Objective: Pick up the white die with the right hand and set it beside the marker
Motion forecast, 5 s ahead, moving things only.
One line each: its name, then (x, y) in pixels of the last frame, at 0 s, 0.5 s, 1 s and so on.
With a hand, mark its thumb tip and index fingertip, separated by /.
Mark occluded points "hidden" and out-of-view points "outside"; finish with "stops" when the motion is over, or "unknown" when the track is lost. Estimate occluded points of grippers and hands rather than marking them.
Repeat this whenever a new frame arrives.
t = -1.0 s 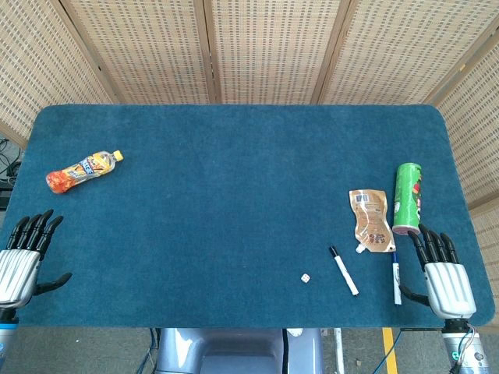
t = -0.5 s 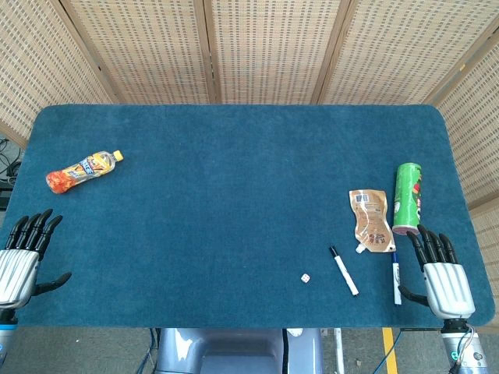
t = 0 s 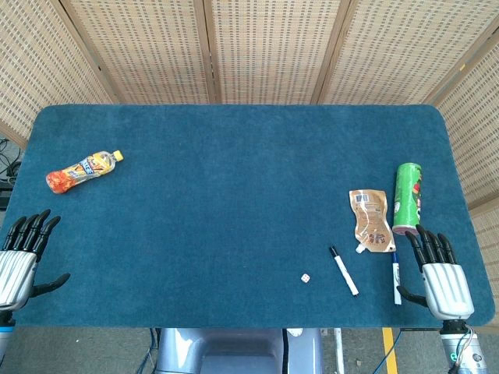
left robot hand: (69, 275)/(60, 217) (73, 277)/(64, 219) (73, 277)/(63, 219) (73, 277)/(63, 218) (74, 277)/(66, 219) (76, 278)/(69, 221) stops
right robot hand: (398, 287)/(405, 232) (394, 287)/(401, 232) (370, 288)/(370, 239) (329, 291)/(324, 250) (317, 291)/(311, 260) (310, 292)/(305, 266) (306, 291)/(301, 268) (305, 291)/(301, 268) (303, 290)/(300, 270) (302, 289)/(299, 272) (300, 287)/(298, 273)

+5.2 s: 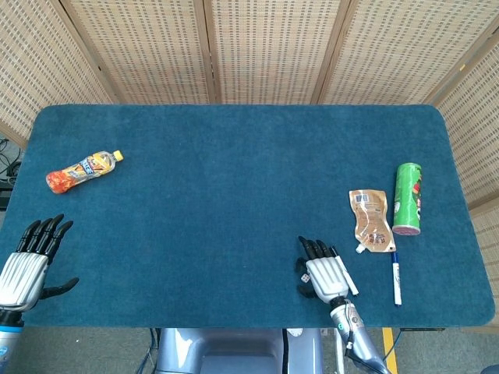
white die: (305, 278) (305, 278) (307, 276) (308, 274) (308, 266) (304, 236) (297, 217) (298, 229) (314, 250) (325, 259) (325, 259)
left robot hand: (78, 279)/(73, 222) (79, 280)/(74, 223) (79, 280)/(74, 223) (80, 280)/(75, 224) (80, 280)/(75, 224) (82, 281)/(77, 225) (83, 283)/(80, 226) (83, 283)/(80, 226) (84, 284)/(82, 227) (84, 284)/(82, 227) (81, 282)/(77, 226)
right robot hand: (299, 286)/(298, 273) (302, 282)/(301, 273) (306, 280)/(305, 272) (307, 278)/(307, 270) (308, 270)/(307, 262) (304, 241)/(304, 232) (298, 221)/(297, 212) (295, 219)/(293, 203) (310, 233)/(307, 213) (340, 255)/(338, 221) (377, 279)/(379, 226)

